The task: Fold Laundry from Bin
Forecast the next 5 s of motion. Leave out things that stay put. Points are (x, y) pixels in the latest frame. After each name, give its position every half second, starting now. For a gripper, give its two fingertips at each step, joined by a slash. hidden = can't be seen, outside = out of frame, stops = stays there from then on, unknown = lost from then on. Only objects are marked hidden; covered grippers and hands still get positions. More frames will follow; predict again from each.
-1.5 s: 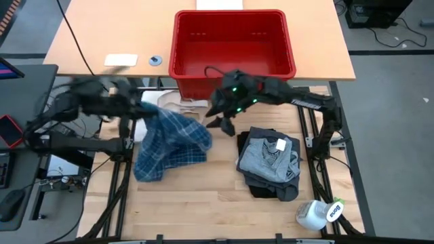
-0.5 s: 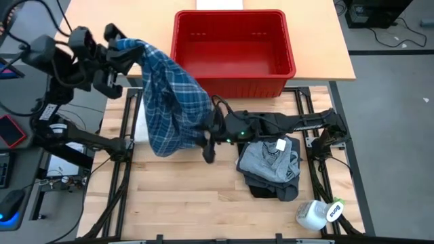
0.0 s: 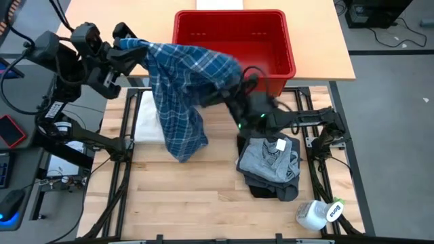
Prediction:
blue plaid shorts: (183, 88) (191, 88) (198, 88) (194, 90) (175, 89) (161, 90) (151, 95) (161, 101) (175, 106) (198, 108) (213, 110)
robot's left gripper: (149, 48)/(149, 48) (148, 39)/(148, 39) (187, 48)/(187, 49) (178, 52)/(178, 52) (143, 44)/(143, 45) (123, 30)/(123, 31) (102, 36)/(101, 37) (116, 37)/(115, 38) (161, 63)/(160, 69) (157, 93)/(144, 107) (160, 87)/(148, 107)
robot's right gripper: (209, 71)/(221, 66) (217, 47)/(229, 40) (215, 42)/(227, 36) (207, 64)/(215, 55) (204, 93)/(209, 83) (213, 111)/(219, 102) (193, 106)/(199, 84) (173, 96)/(177, 85) (212, 69)/(212, 69) (233, 58)/(234, 57) (253, 48)/(254, 48)

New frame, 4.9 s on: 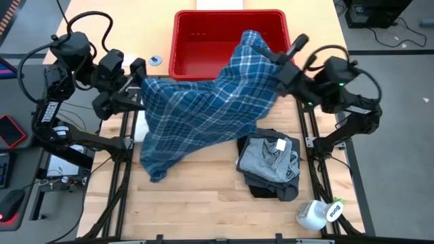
blue plaid shorts: (210, 108) (226, 117) (241, 125) (252, 130) (241, 124) (230, 119) (218, 114) (202, 109) (189, 102) (183, 90) (182, 84)
robot's left gripper: (160, 91)/(145, 108) (174, 77)/(171, 95) (212, 85)/(198, 97) (229, 95)/(212, 110) (228, 82)/(211, 101) (225, 78)/(220, 85) (196, 69)/(195, 70) (175, 71)/(174, 72) (161, 60)/(159, 61) (147, 46)/(145, 48) outside
robot's right gripper: (249, 47)/(249, 46) (251, 71)/(252, 71) (249, 98)/(249, 97) (249, 70)/(249, 69) (247, 60)/(247, 59) (243, 49)/(243, 48) (238, 58)/(241, 56) (229, 85)/(238, 75) (250, 84)/(261, 75) (206, 79)/(214, 71) (173, 119)/(176, 109)

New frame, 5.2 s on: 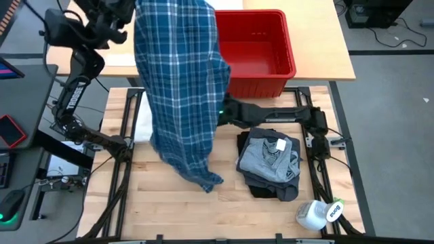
blue plaid shorts: (182, 85) (190, 90) (197, 95) (208, 98) (222, 98) (232, 99) (235, 102) (237, 103) (240, 97) (241, 91) (237, 88)
robot's left gripper: outside outside (159, 4)/(157, 18) (149, 1)/(152, 20) (150, 19)/(159, 33) (148, 57)/(158, 67) (155, 50)/(162, 59) (170, 62)/(168, 78) (198, 56)/(202, 80) (209, 84)/(213, 109) (218, 101)/(210, 129)
robot's right gripper: (170, 135)/(169, 123) (180, 122)/(176, 111) (191, 120)/(182, 110) (198, 114)/(188, 103) (220, 105)/(207, 92) (224, 95)/(212, 82) (226, 89)/(216, 74) (217, 74)/(210, 59) (236, 64)/(226, 49) (226, 53)/(221, 38) (225, 39)/(226, 22)

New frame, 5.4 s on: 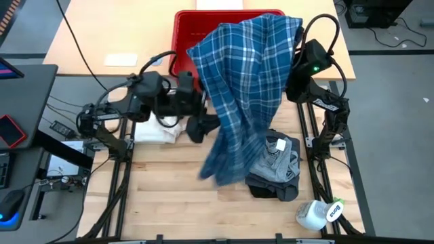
blue plaid shorts: (245, 89) (244, 91) (240, 95) (238, 98) (236, 109) (225, 136) (238, 176) (241, 186) (204, 169) (194, 164) (195, 163)
robot's left gripper: (237, 92)/(233, 118) (223, 77)/(220, 107) (219, 74)/(213, 103) (197, 69)/(191, 99) (172, 57)/(174, 86) (167, 61)/(169, 87) (167, 57)/(169, 81) (152, 51)/(150, 76) (151, 53)/(150, 78) (153, 66)/(154, 87) (168, 109)/(172, 125)
robot's right gripper: (224, 44)/(226, 27) (230, 46)/(235, 32) (219, 67)/(224, 53) (230, 62)/(237, 46) (225, 74)/(230, 58) (203, 114)/(203, 99) (215, 170)/(210, 152) (223, 191)/(214, 179) (170, 151)/(170, 144) (166, 145)/(168, 142) (183, 135)/(186, 130)

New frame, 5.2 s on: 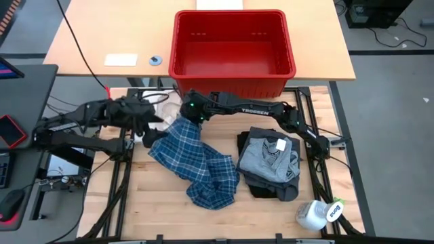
blue plaid shorts: (196, 164) (201, 161) (199, 159) (200, 159) (198, 159) (186, 156) (174, 152) (155, 137) (136, 124) (125, 116) (132, 122)
robot's left gripper: (165, 121)/(170, 134) (157, 136)/(162, 149) (156, 130)/(160, 147) (160, 132)/(163, 148) (160, 129)/(160, 130) (146, 134)/(146, 134) (143, 119)/(143, 119) (138, 110)/(138, 110) (113, 92)/(113, 93) (102, 81)/(101, 81) (103, 84)/(102, 84)
robot's right gripper: (183, 126)/(185, 119) (209, 125)/(211, 119) (202, 126)/(207, 122) (196, 129)/(201, 126) (198, 131)/(203, 128) (225, 129)/(229, 123) (200, 144)/(199, 137) (178, 137)/(178, 129) (163, 121)/(161, 114) (156, 113)/(156, 102) (156, 103)/(158, 91)

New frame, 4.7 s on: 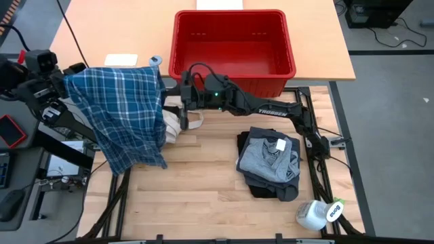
blue plaid shorts: (121, 113) (140, 127) (168, 129) (184, 106) (194, 72) (197, 111) (197, 139) (195, 150) (195, 160) stops
robot's left gripper: (96, 80)/(95, 81) (123, 92)/(123, 92) (137, 103)/(137, 103) (150, 66)/(150, 66) (169, 28)/(169, 28) (186, 92)/(186, 92) (193, 144)/(193, 144) (188, 166)/(188, 166) (189, 156)/(188, 156) (203, 140)/(203, 140) (196, 131)/(196, 131)
robot's right gripper: (158, 106)/(158, 95) (155, 112)/(156, 100) (169, 116)/(166, 103) (189, 77)/(192, 65) (200, 41)/(203, 30) (198, 123)/(199, 114) (199, 162)/(201, 152) (203, 185)/(204, 175) (208, 170)/(210, 162) (223, 150)/(229, 144) (228, 143)/(234, 136)

